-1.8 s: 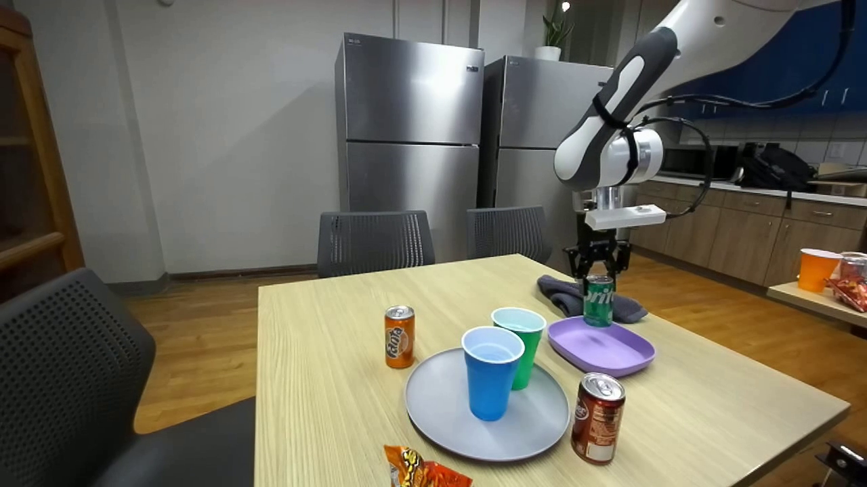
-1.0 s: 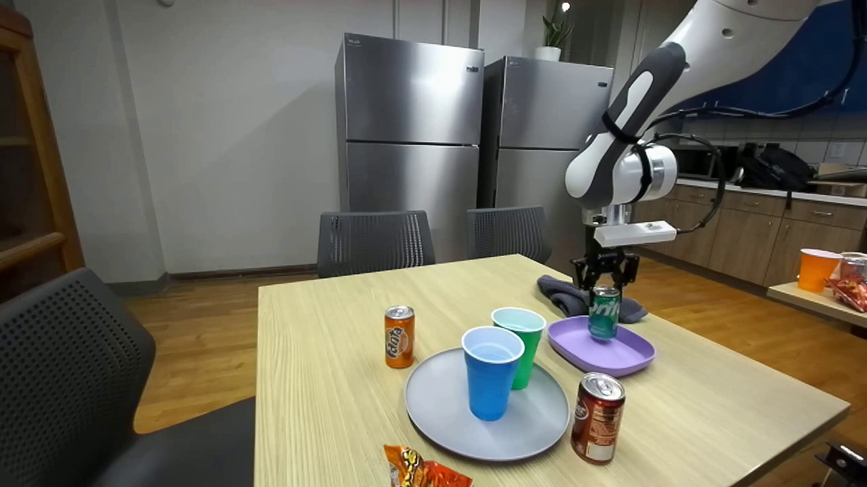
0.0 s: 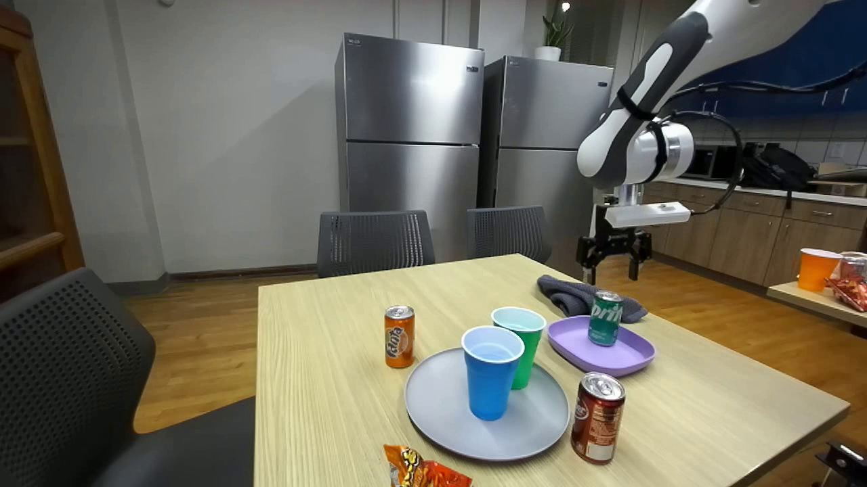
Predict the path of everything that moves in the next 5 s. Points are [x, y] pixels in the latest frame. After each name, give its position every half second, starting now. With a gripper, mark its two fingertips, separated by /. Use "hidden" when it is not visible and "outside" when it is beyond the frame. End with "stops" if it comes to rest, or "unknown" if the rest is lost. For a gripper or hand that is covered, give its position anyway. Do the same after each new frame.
gripper: [631, 280]/[594, 285] [626, 251]/[591, 258] [617, 246]/[586, 254] [618, 247]/[587, 255] [621, 236]/[590, 243] [633, 217]/[600, 224] [630, 227]/[599, 236] [622, 248]/[594, 258] [624, 284]/[598, 301] [630, 317]/[608, 339] [624, 336]/[602, 361]

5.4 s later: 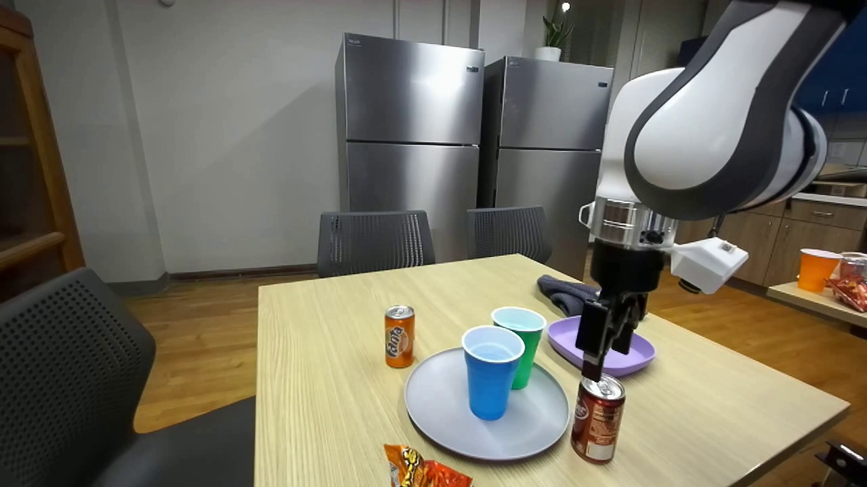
dark red soda can: [597, 418] [597, 418] [597, 418] [597, 418] [596, 419] [595, 417] [601, 383] [608, 350] [633, 330] stops
gripper: [617, 351]/[594, 377] [619, 370]/[598, 401] [621, 382]/[601, 416] [617, 384]/[597, 418] [611, 390]/[592, 419] [603, 398]/[588, 419] [604, 373]/[585, 389] [620, 334]/[600, 347] [646, 315]/[625, 325] [657, 316]/[635, 325] [651, 322]/[627, 330]

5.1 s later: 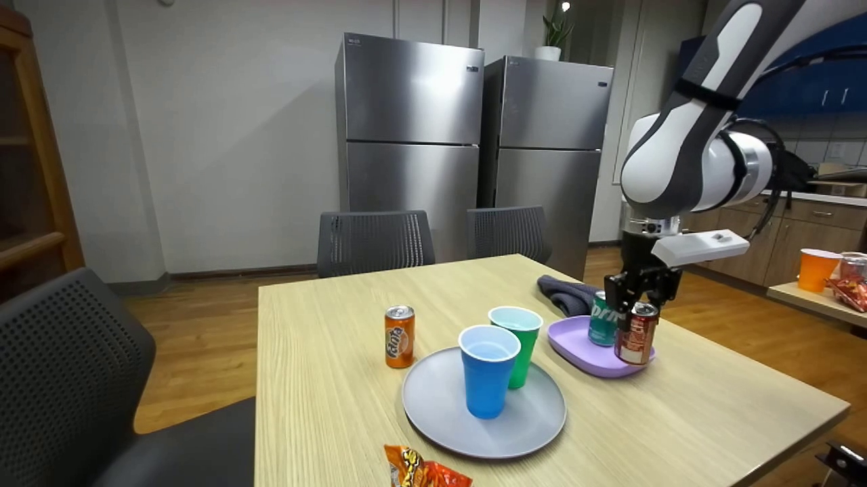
gripper: [650, 322]/[626, 329] [643, 316]/[619, 322] [645, 326]/[620, 332] [646, 323]/[615, 329] [657, 296]/[618, 305] [637, 260]/[599, 269] [586, 245]/[548, 251] [544, 244]/[506, 249] [540, 245]/[502, 250] [533, 247]/[495, 252] [495, 251]/[458, 258]

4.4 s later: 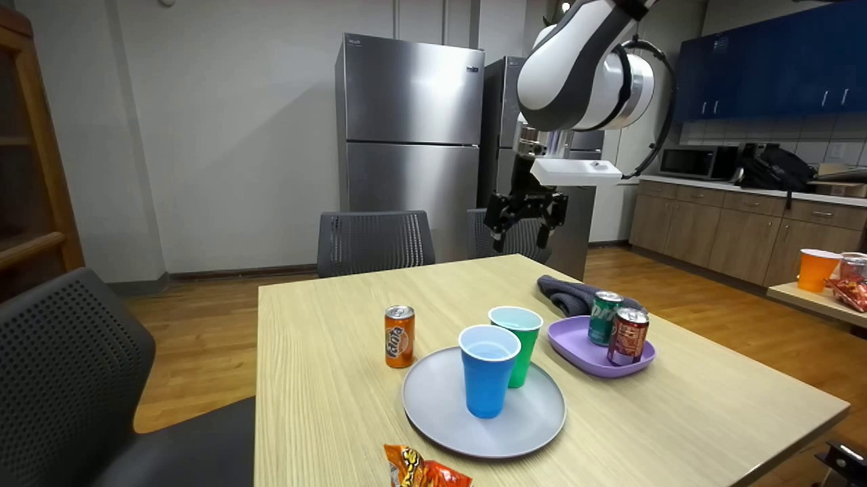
orange Fanta can: [400, 337] [400, 337] [400, 337] [400, 337] [400, 337] [400, 337] [400, 337] [400, 337] [400, 337] [400, 335] [407, 315]
gripper: [538, 246]/[500, 252] [503, 249]/[465, 256] [466, 263]/[429, 270] [442, 279]/[405, 287] [428, 288]/[390, 296] [421, 300]/[383, 309] [419, 310]/[381, 320] [421, 312]/[384, 324] [422, 315]/[386, 328] [420, 321]/[391, 333] [416, 322]/[393, 332]

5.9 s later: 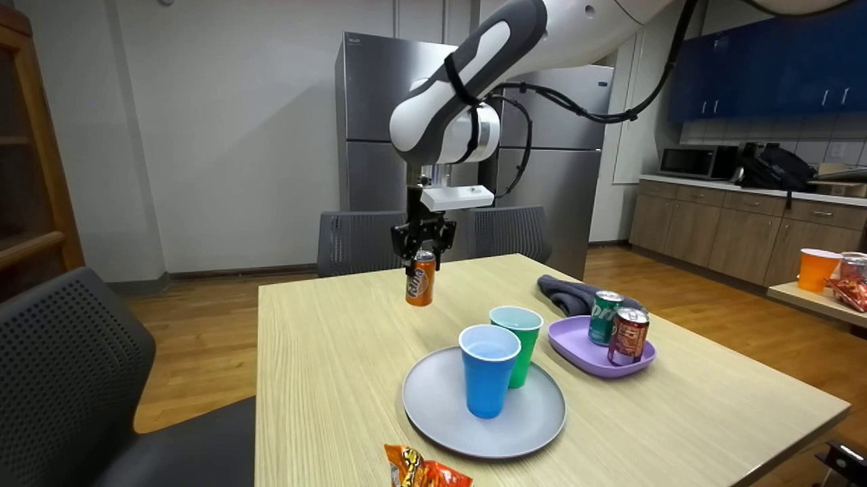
orange Fanta can: [420, 277] [455, 272] [504, 277] [533, 286] [549, 298] [566, 310] [573, 313] [576, 318] [579, 325] stops
gripper: [434, 270]/[412, 276] [467, 261]/[446, 268] [515, 265]/[494, 272] [557, 272]/[537, 280] [575, 283]/[556, 291] [580, 300]/[563, 309] [585, 304]/[568, 313] [589, 307]/[572, 316] [591, 311]/[574, 320] [592, 285]/[567, 298] [594, 257]/[568, 268]

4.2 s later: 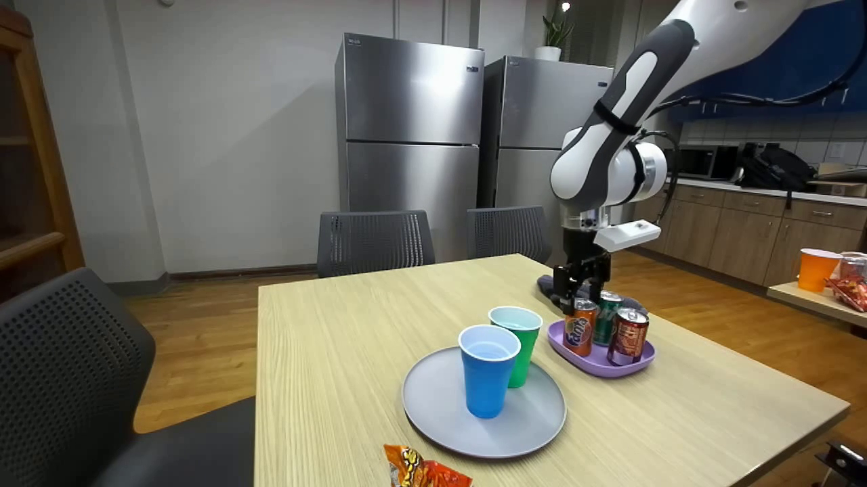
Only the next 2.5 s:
gripper: [593, 304]/[572, 315] [591, 273]/[566, 285] [596, 248]/[569, 258] [602, 242]/[572, 250] [610, 240]/[576, 247] [610, 240]/[577, 248]

